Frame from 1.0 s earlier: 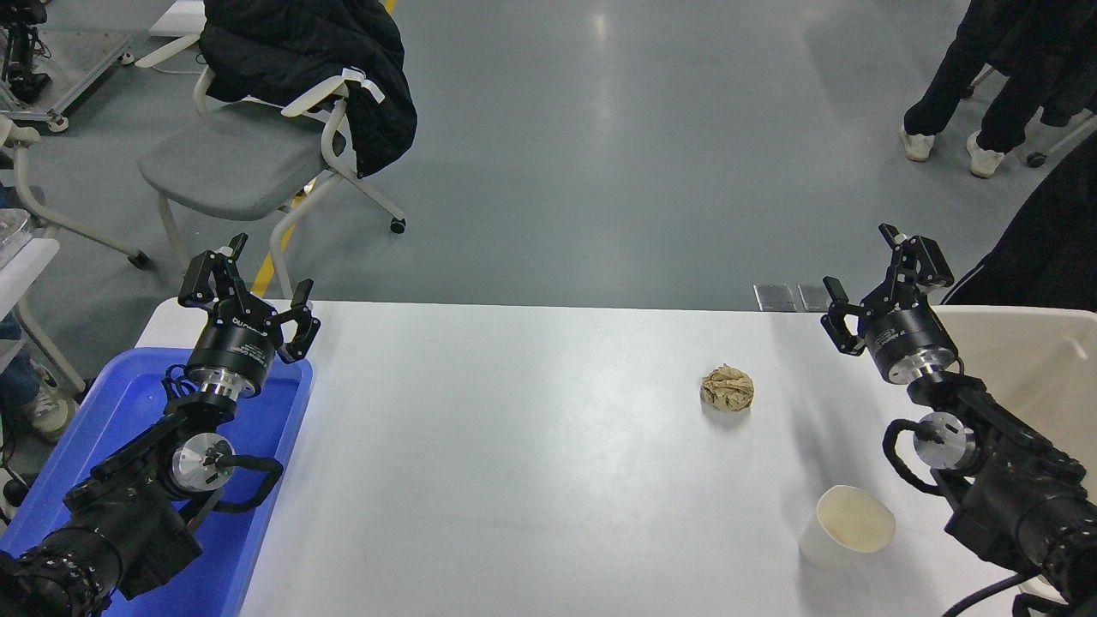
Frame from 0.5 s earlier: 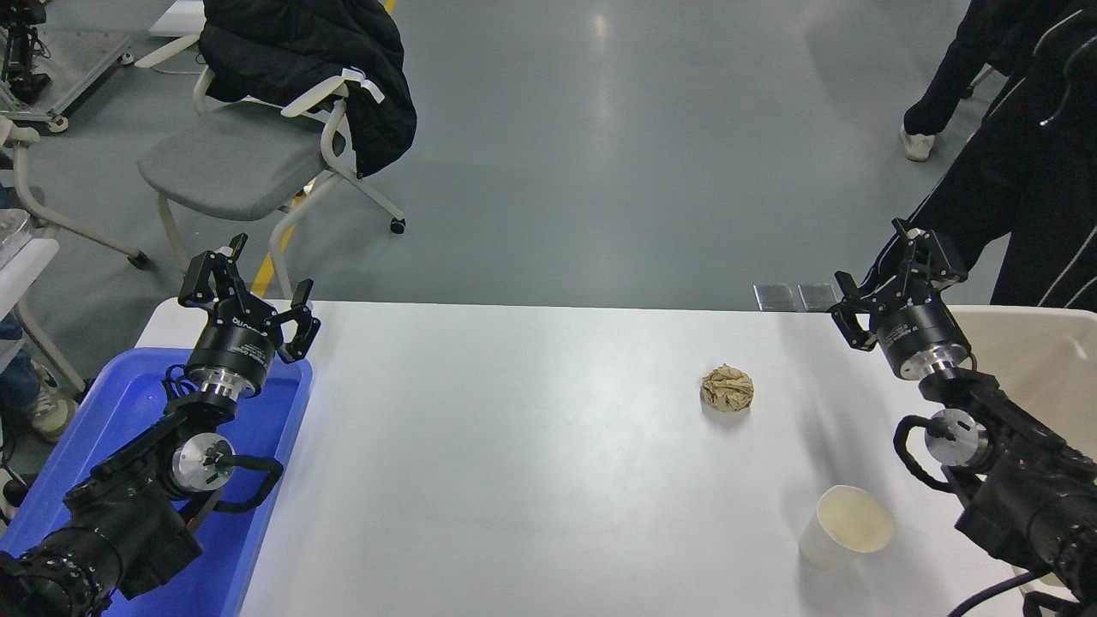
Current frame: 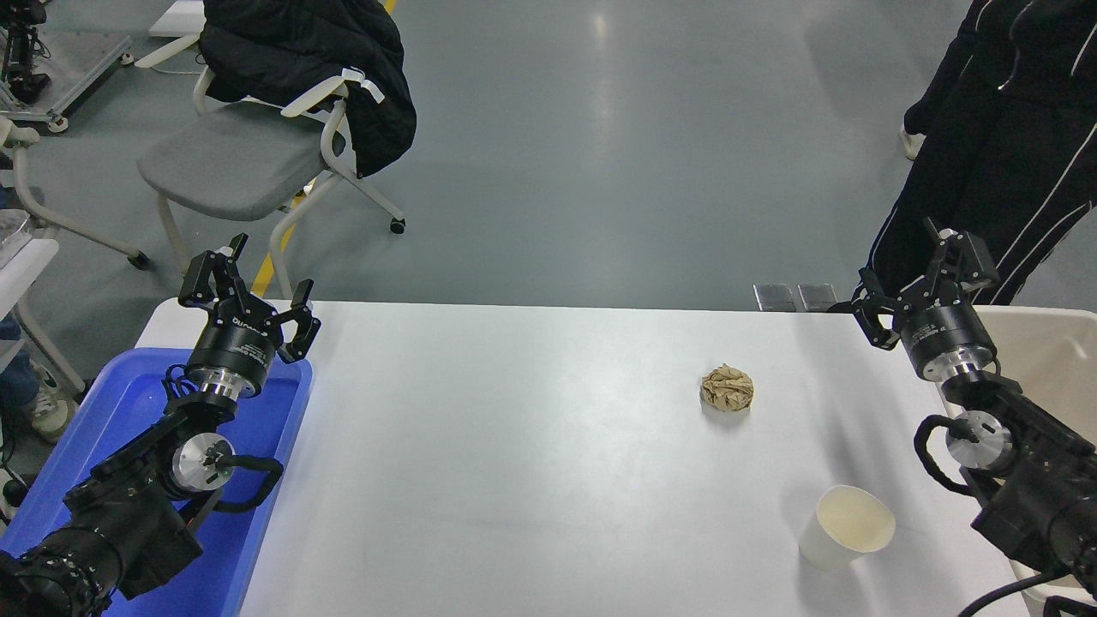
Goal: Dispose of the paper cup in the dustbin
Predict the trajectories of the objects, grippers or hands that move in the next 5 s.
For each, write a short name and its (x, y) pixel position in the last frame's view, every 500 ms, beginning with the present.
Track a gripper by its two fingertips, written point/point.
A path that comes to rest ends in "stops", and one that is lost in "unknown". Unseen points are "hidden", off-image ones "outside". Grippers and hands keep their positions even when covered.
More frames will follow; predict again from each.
white paper cup: (847, 526) (847, 526) (847, 526) (847, 526) (847, 526) (847, 526) (847, 526) (846, 525) (835, 500) (815, 382) (856, 260)
right gripper: (864, 271)/(929, 221) (913, 278)/(980, 223) (954, 288)/(1002, 226) (914, 324)/(928, 299) (898, 426)/(896, 417) (877, 499)/(873, 490) (865, 516)/(859, 508) (859, 519)/(854, 511) (859, 505)/(854, 496) (848, 398)/(842, 387) (887, 287)/(884, 273)

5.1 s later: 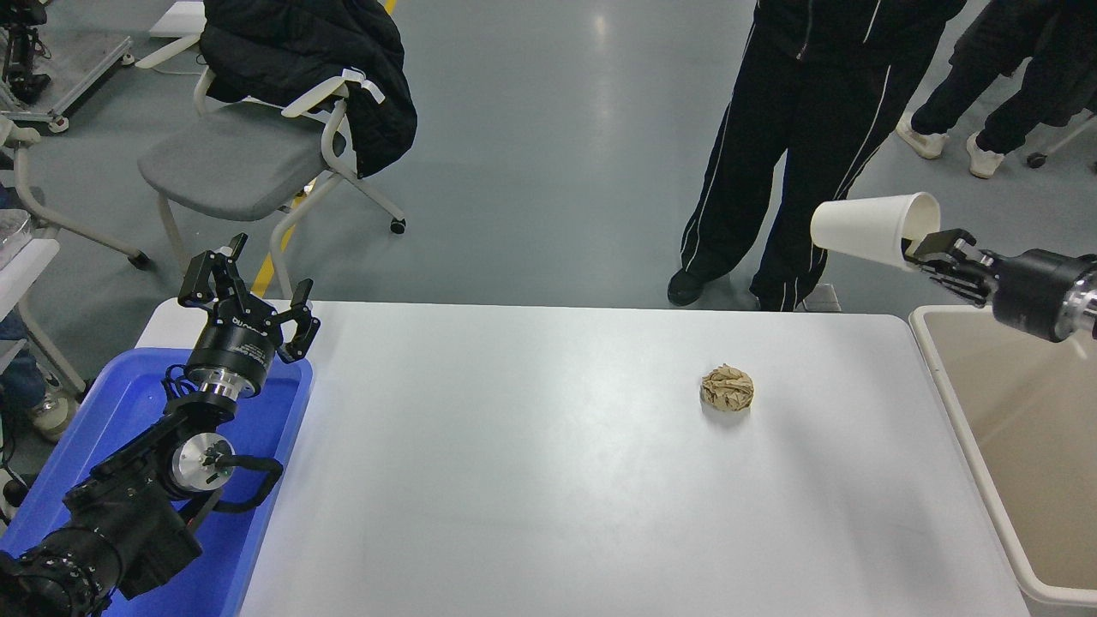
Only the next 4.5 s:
white paper cup: (878, 230) (976, 238) (1073, 325) (1081, 396) (1063, 442) hidden hidden hidden hidden hidden
right gripper: (907, 259)/(905, 245) (985, 264)/(990, 254) (1090, 346)/(1088, 329) (1090, 398)/(1093, 391) (1047, 440)/(1063, 430) (1046, 398)/(1064, 388) (1023, 285)/(1048, 249) (978, 194)/(1014, 113) (926, 209)/(986, 142) (885, 268)/(950, 215)

